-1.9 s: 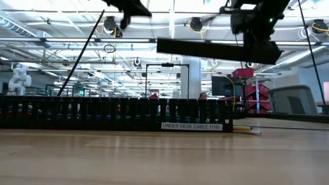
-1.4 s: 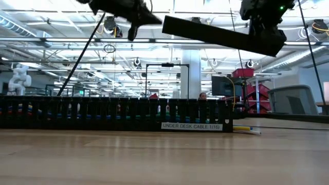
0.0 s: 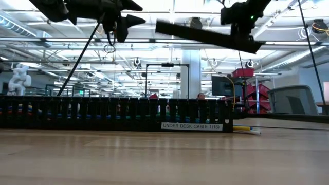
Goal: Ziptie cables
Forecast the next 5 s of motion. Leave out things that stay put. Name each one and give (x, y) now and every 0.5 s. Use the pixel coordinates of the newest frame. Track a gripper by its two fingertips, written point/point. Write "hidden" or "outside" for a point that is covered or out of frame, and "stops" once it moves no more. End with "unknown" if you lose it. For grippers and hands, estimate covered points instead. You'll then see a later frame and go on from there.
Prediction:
long black duct cover: (209, 36) (193, 34) (189, 27) (186, 27) (182, 25) (182, 27) (182, 25) (179, 34) (178, 44) (202, 26) (174, 37)
robot's left gripper: (145, 19)/(143, 8) (141, 23)/(138, 13) (140, 27)/(138, 17) (143, 21)/(140, 12) (146, 16)/(142, 7) (148, 18)/(145, 8) (148, 13)/(148, 12) (148, 14)/(148, 13) (146, 28)/(146, 28) (150, 18)/(150, 17) (111, 16)/(112, 15)
robot's right gripper: (231, 42)/(231, 41) (215, 37)/(215, 37) (213, 33)/(213, 32) (212, 33)/(212, 33) (209, 31)/(209, 31) (210, 33)/(210, 33) (210, 33)/(210, 33) (209, 31)/(208, 28) (210, 18)/(210, 15) (220, 7)/(221, 4) outside

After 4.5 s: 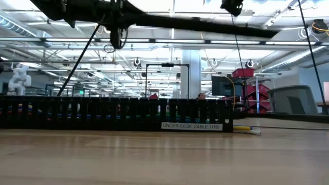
long black duct cover: (202, 26) (174, 37) (147, 48) (139, 48) (143, 39) (139, 42) (137, 45) stops
black slotted cable duct: (113, 114) (113, 114) (113, 114) (113, 114) (113, 114) (113, 114) (113, 114) (120, 114) (136, 114) (146, 114) (151, 114)
black zip tie: (83, 54) (83, 56) (83, 57) (83, 57) (82, 54) (82, 55) (82, 55) (91, 58) (110, 63) (122, 61) (127, 60)
multicolored cable bundle: (127, 117) (127, 117) (127, 117) (127, 117) (127, 117) (127, 117) (128, 117) (134, 117) (148, 116) (158, 116) (164, 116)
robot's left gripper: (150, 18)/(150, 17) (111, 16)/(112, 15) (93, 25)/(93, 25) (91, 25)/(92, 25) (91, 13)/(91, 12) (92, 15)/(92, 14) (93, 17)/(93, 17) stops
robot's right gripper: (220, 7)/(221, 4) outside outside (218, 22)/(218, 27) (195, 50)/(201, 62) (205, 92)/(209, 96) (207, 119)/(209, 119) (208, 121)/(208, 121) (225, 125)/(225, 125) (249, 126)/(249, 126) (250, 126)/(249, 125)

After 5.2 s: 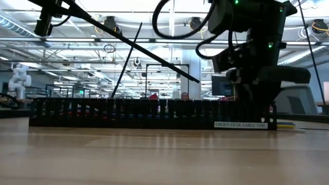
long black duct cover: (136, 46) (139, 45) (153, 34) (160, 38) (155, 54) (152, 64) (159, 59) (168, 56) (173, 59) (169, 60) (160, 58)
black slotted cable duct: (153, 114) (153, 114) (153, 114) (153, 114) (154, 114) (155, 114) (154, 114) (154, 114) (154, 114) (150, 114) (145, 114)
black zip tie: (128, 61) (128, 61) (128, 51) (127, 47) (122, 47) (118, 46) (123, 47) (128, 47) stops
multicolored cable bundle: (166, 116) (166, 116) (166, 116) (166, 116) (167, 116) (168, 117) (167, 116) (167, 116) (167, 116) (162, 116) (156, 116)
robot's left gripper: (93, 19)/(94, 19) (93, 18)/(93, 18) outside (106, 4)/(106, 3) (75, 18)/(75, 17) (68, 27)/(69, 26) (77, 22)/(77, 22) (92, 15)/(92, 14) (96, 19)/(96, 18) (94, 28)/(94, 28) (98, 21)/(99, 20)
robot's right gripper: (251, 122)/(248, 120) (253, 101)/(247, 100) (273, 78)/(267, 78) (271, 52)/(272, 52) (275, 63)/(275, 61) (272, 65)/(274, 64) (271, 65)/(274, 64) (271, 65)/(273, 64) (271, 65)/(273, 64) (271, 65)/(273, 64) (263, 62)/(265, 63)

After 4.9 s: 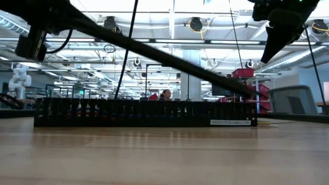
long black duct cover: (161, 57) (159, 62) (156, 66) (154, 71) (157, 69) (159, 63) (164, 56) (165, 58) (164, 62) stops
robot's left gripper: (97, 26)/(97, 26) (93, 14)/(94, 14) (88, 30)/(88, 30) (86, 42)/(87, 41) (87, 38)/(87, 37) (79, 28)/(79, 27) (81, 30)/(81, 29) (86, 25)/(86, 24) (87, 34)/(87, 33) (88, 26)/(88, 26) (87, 29)/(88, 28)

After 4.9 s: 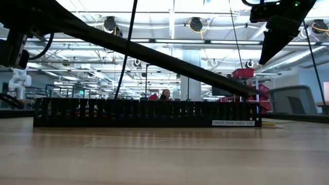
long black duct cover: (164, 62) (162, 65) (161, 68) (159, 71) (159, 71) (159, 73) (158, 75) (157, 78) (157, 79) (157, 80) (159, 79)
robot's left gripper: (88, 28)/(88, 27) (86, 34)/(86, 33) (84, 40)/(84, 39) (84, 40)/(84, 39) (84, 42)/(84, 41) (86, 44)/(86, 43) (86, 48)/(87, 44) (84, 54)/(85, 52) (83, 58)/(83, 56) (84, 61)/(85, 59) (87, 54)/(88, 52)
robot's right gripper: (260, 64)/(262, 63) (260, 64)/(262, 63) (249, 58)/(250, 61) (243, 89)/(243, 89) (239, 90)/(240, 91) (240, 96)/(242, 97) (239, 95)/(240, 96) stops

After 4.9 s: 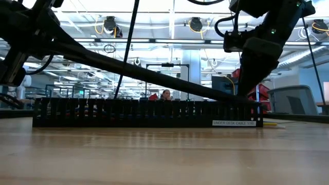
long black duct cover: (158, 80) (162, 74) (159, 67) (160, 53) (163, 54) (163, 63) (160, 61) (153, 54) (153, 64) (156, 62) (156, 63)
robot's left gripper: (86, 57)/(87, 55) (87, 47)/(88, 45) (84, 34)/(84, 33) (73, 24)/(74, 23) (77, 12)/(77, 11) (83, 27)/(83, 26) (90, 18)/(90, 17) (87, 22)/(88, 21) (86, 28)/(87, 27) (87, 24)/(87, 23) (84, 30)/(84, 29)
robot's right gripper: (238, 98)/(238, 99) (240, 87)/(241, 88) (243, 88)/(244, 89) (250, 76)/(252, 76) stops

